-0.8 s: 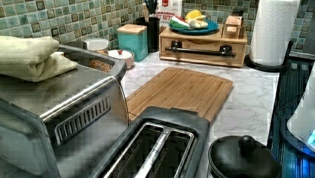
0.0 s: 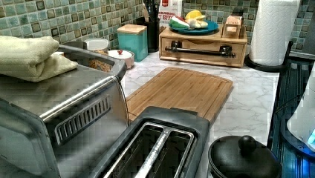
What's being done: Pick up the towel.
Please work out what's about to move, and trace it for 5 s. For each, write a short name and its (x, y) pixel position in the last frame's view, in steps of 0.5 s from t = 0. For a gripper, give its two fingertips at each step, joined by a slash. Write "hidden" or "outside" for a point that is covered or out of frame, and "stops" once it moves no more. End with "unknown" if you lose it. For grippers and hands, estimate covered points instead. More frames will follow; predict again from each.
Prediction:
black robot gripper: (150, 21)/(153, 21) (138, 24)/(141, 24) (120, 21)/(123, 21) (95, 20)/(100, 22) (66, 18)/(86, 26) (50, 16)/(78, 29) (42, 20)/(71, 35) (20, 40)/(55, 42) (12, 54)/(49, 49) (19, 55)/(41, 51) (31, 45)/(37, 43)

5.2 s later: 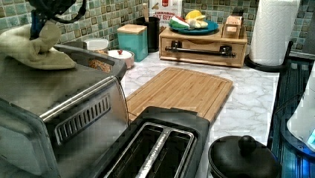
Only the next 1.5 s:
light green towel: (34, 48) (70, 32) (138, 28) (153, 39)
black robot gripper: (33, 40)/(39, 38) (79, 14)/(85, 12) (129, 9)/(134, 8) (150, 23)/(155, 22)

